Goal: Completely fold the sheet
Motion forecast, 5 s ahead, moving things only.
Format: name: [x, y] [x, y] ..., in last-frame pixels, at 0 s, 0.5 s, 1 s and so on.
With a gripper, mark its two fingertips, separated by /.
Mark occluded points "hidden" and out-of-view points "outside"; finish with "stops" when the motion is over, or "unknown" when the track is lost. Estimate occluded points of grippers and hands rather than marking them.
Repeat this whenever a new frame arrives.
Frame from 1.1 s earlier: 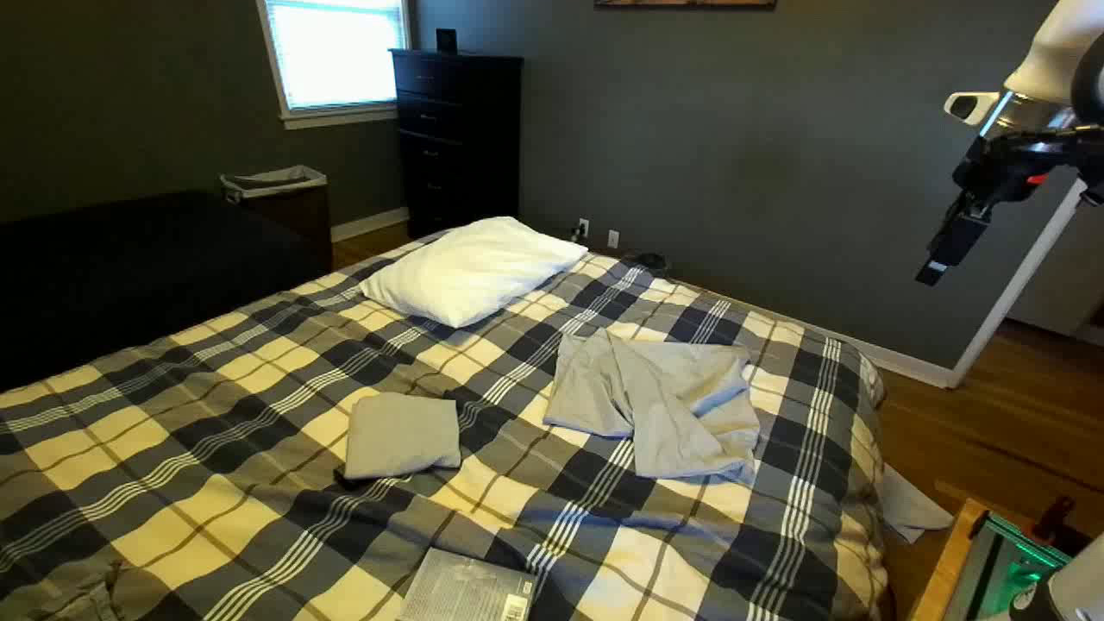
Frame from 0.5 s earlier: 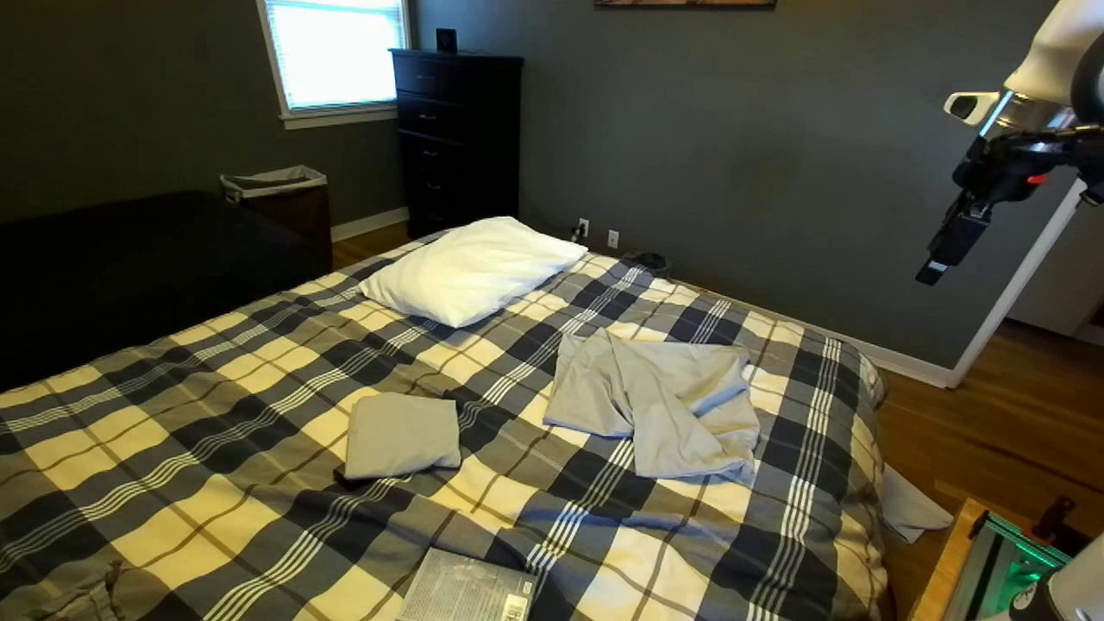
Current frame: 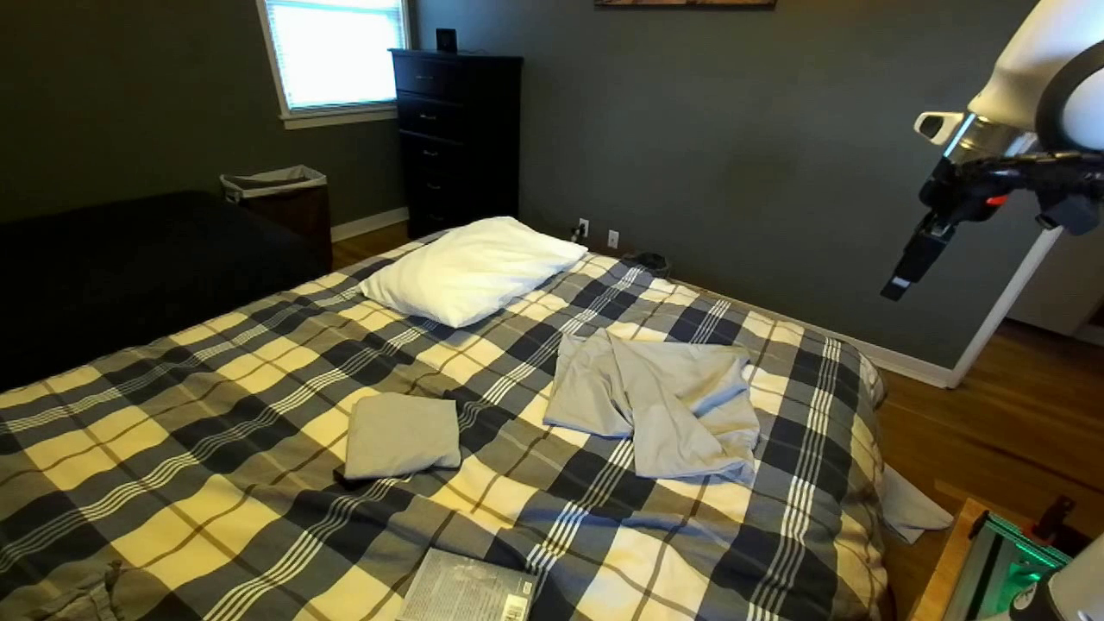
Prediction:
gripper: [903, 268]/[889, 296] [825, 315]/[798, 345] [809, 330]/[782, 361] [785, 355]/[739, 378] [751, 397]/[704, 420] [732, 411]/[688, 437] [695, 407]/[654, 430] [652, 433]/[613, 454] [647, 454]/[607, 471] [650, 458]/[616, 473] [639, 465]/[627, 470]

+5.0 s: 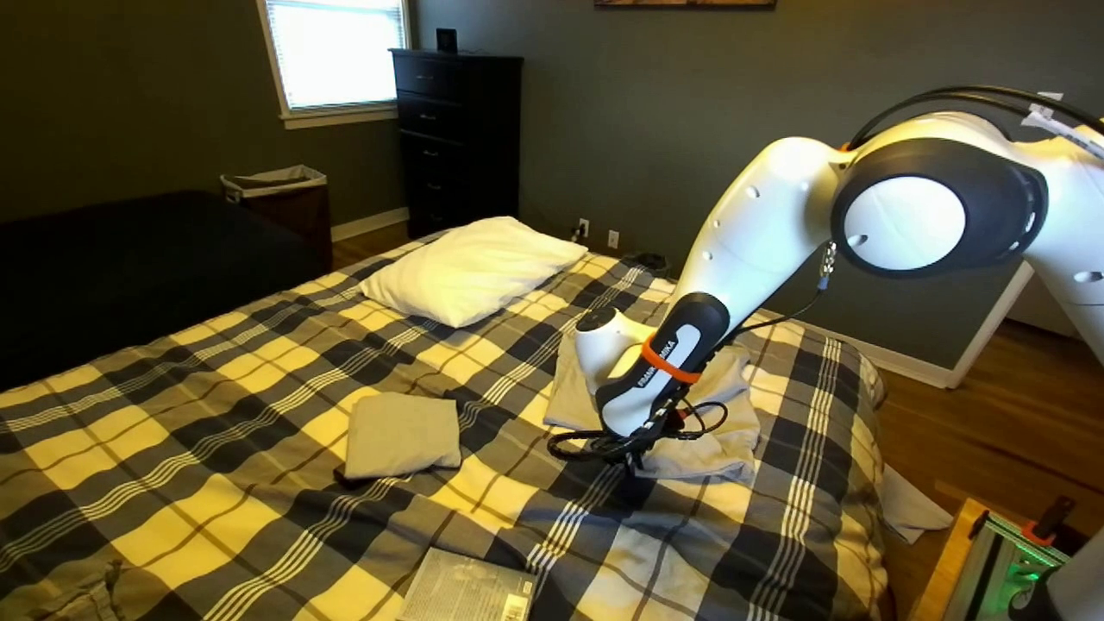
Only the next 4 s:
gripper: [639, 465]/[627, 470] [646, 459]/[646, 459] [684, 407]/[684, 408] [693, 396]/[693, 396] [724, 369]/[724, 369] [750, 347]/[750, 347] [775, 330]/[775, 330] [772, 330]/[772, 330] [769, 320]/[758, 310]

